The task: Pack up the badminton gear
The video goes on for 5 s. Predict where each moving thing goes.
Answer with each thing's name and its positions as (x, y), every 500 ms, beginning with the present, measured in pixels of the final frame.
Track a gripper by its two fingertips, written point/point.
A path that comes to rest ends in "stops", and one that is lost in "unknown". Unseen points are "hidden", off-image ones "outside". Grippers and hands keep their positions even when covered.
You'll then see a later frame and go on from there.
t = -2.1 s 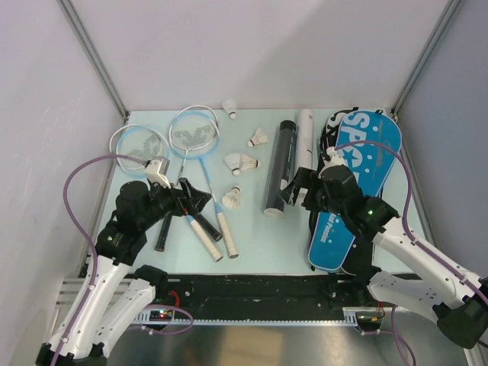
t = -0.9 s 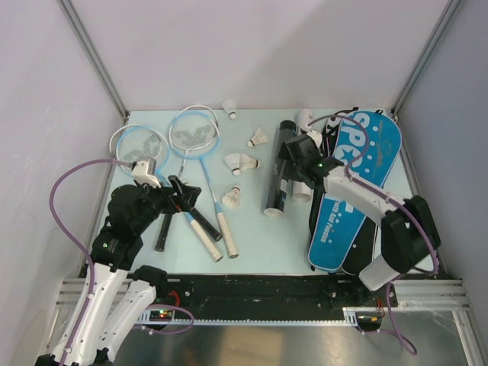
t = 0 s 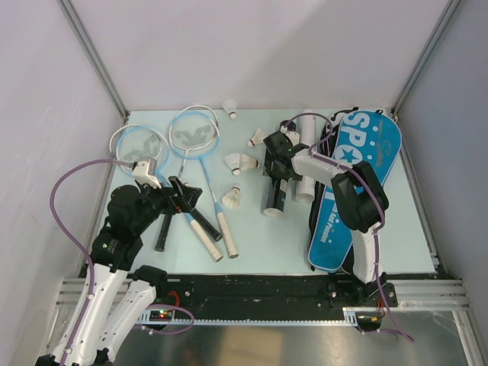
black shuttlecock tube: (281, 169) (282, 169) (287, 169) (287, 178) (276, 200) (267, 211) (263, 215) (263, 215) (262, 214) (262, 217) (264, 224)
clear tube lid: (287, 124) (286, 124) (289, 121) (275, 122) (244, 139) (226, 155) (219, 163) (215, 164) (211, 166) (210, 171) (211, 180)
robot's left gripper: (178, 189)/(200, 189) (177, 189)/(199, 189) (179, 189)/(201, 190) (190, 177)/(209, 178) (205, 143)/(218, 146) (222, 153)/(226, 156) (230, 163)/(230, 163) (225, 166)/(225, 166) (216, 163)/(216, 163) (213, 161)/(213, 161) (202, 149)/(202, 149)
robot's right gripper: (272, 174)/(294, 177) (274, 175)/(290, 178) (279, 177)/(296, 179) (278, 195)/(295, 193) (274, 224)/(284, 211) (268, 236)/(275, 220) (267, 240)/(273, 224) (266, 241)/(273, 224) (266, 237)/(273, 220) (264, 234)/(271, 218) (267, 244)/(275, 228)

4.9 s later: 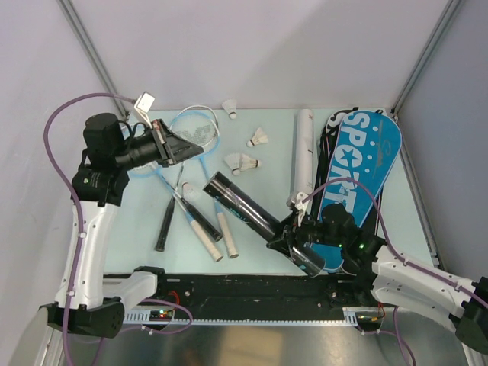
robot's left gripper: (202, 149)/(202, 149) (203, 165)/(210, 164) (215, 179)/(216, 179) (215, 179)/(215, 179) (207, 172)/(207, 172) (198, 168)/(204, 168) (207, 180)/(214, 184) (218, 185)/(218, 185) (215, 183)/(215, 183) (201, 170)/(201, 170) (202, 174)/(212, 178)

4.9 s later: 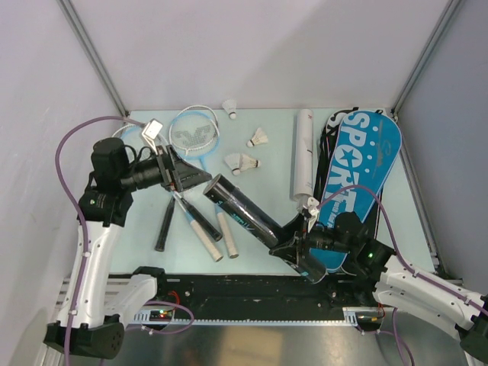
robot's left gripper: (200, 173)/(211, 175) (213, 184)/(217, 189) (216, 190)/(217, 191) (215, 190)/(215, 190) (214, 186)/(214, 186) (213, 180)/(213, 180) (201, 169)/(204, 168) (208, 187)/(215, 190) (216, 190)/(216, 190) (206, 181)/(206, 181) (201, 172)/(201, 172)

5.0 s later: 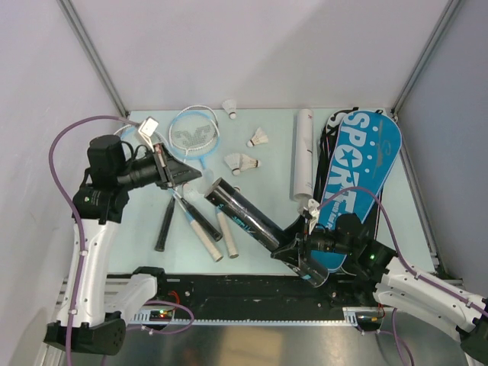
black shuttlecock tube: (266, 233) (273, 225) (287, 215) (293, 210) (294, 212) (296, 214) (298, 214) (299, 213) (298, 213) (295, 210) (291, 191)
clear tube lid: (205, 180) (199, 184) (198, 194) (198, 197) (198, 197) (198, 197) hidden hidden hidden hidden (198, 197)
white feather shuttlecock: (232, 197) hidden (232, 197) (232, 197) (232, 197) (232, 197) (232, 197) (232, 197) (232, 197) (231, 188) (217, 153)
robot's left gripper: (200, 172)/(200, 172) (187, 158)/(187, 158) (170, 167)/(182, 162) (177, 183)/(193, 182) (198, 155)/(215, 156) (215, 167)/(230, 166) (227, 188)/(237, 178) (229, 195)/(236, 183) (229, 197)/(234, 188) (232, 185)/(232, 185) (212, 146)/(212, 146)
robot's right gripper: (271, 253)/(276, 237) (274, 245)/(280, 230) (284, 230)/(295, 219) (287, 228)/(300, 218) (288, 230)/(301, 220) (291, 230)/(303, 220) (292, 230)/(305, 222) (293, 230)/(306, 221) (292, 230)/(305, 221) (290, 228)/(303, 220) (288, 205)/(303, 194)

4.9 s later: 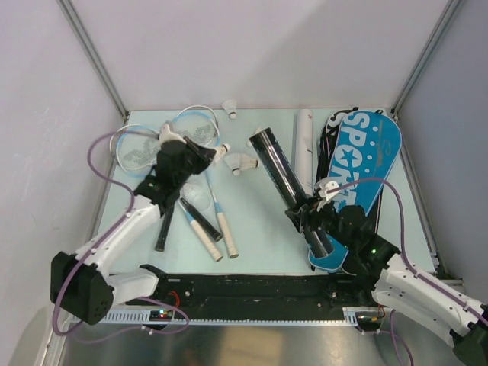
black shuttlecock tube: (291, 193) (286, 177) (282, 176) (278, 187) (274, 192) (274, 193) (272, 194) (286, 188) (302, 182) (310, 179) (313, 180)
white feather shuttlecock: (218, 153) (212, 154) (208, 159) (209, 169) (215, 176) hidden hidden hidden hidden hidden hidden
robot's left gripper: (214, 151)/(214, 151) (204, 137)/(204, 137) (203, 162)/(203, 162) (202, 165)/(202, 165) (217, 181)/(217, 181) (227, 180)/(227, 180) (219, 180)/(225, 182) (171, 144)/(193, 151) (200, 137)/(222, 134) (234, 160)/(248, 156) (243, 153)/(253, 150)
robot's right gripper: (287, 210)/(302, 199) (289, 190)/(303, 174) (287, 192)/(299, 175) (282, 199)/(293, 181) (280, 203)/(290, 184) (279, 205)/(290, 186) (279, 207)/(289, 188) (282, 203)/(296, 186) (301, 197)/(319, 185) (299, 205)/(315, 192) (305, 205)/(321, 192)

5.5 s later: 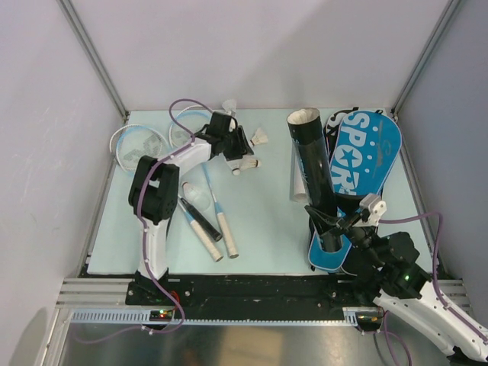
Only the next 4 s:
black shuttlecock tube: (316, 180) (315, 179) (305, 182) (292, 191) (281, 196) (273, 200) (269, 203) stops
white feather shuttlecock: (249, 162) (249, 162) (252, 145) (214, 142) (201, 159) (194, 180) (196, 191) (204, 195) hidden
robot's left gripper: (244, 157)/(253, 153) (249, 157)/(249, 157) (250, 140)/(250, 140) (208, 137)/(208, 137) (189, 169)/(189, 169) (186, 186)/(186, 186) (192, 189)/(192, 189) (208, 197)/(208, 197) (214, 195)/(214, 195)
robot's right gripper: (307, 204)/(324, 190) (306, 203)/(322, 190) (299, 204)/(316, 192) (292, 211)/(307, 196) (278, 222)/(286, 202) (278, 213)/(286, 193) (277, 214)/(284, 195) stops

